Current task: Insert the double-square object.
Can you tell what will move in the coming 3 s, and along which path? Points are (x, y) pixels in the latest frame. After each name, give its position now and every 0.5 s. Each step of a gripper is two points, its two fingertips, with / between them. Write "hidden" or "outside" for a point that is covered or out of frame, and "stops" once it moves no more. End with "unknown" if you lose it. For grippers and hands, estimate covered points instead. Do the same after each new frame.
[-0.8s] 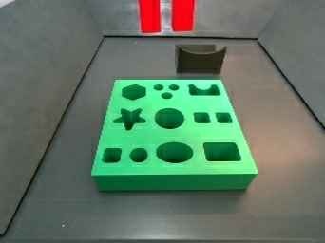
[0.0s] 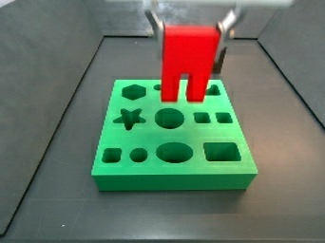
red double-square peg: (188, 61) (197, 74) (207, 88) (218, 91) (226, 97) (228, 103) (228, 103)
green board with shaped holes: (173, 134) (173, 134) (173, 134) (173, 134) (176, 133) (181, 131) (182, 129)
robot gripper: (160, 57)/(216, 59) (172, 70)/(225, 72) (184, 83)/(233, 85) (196, 87)/(244, 89) (203, 94)/(250, 96) (206, 100)/(251, 102) (206, 100)/(250, 102)

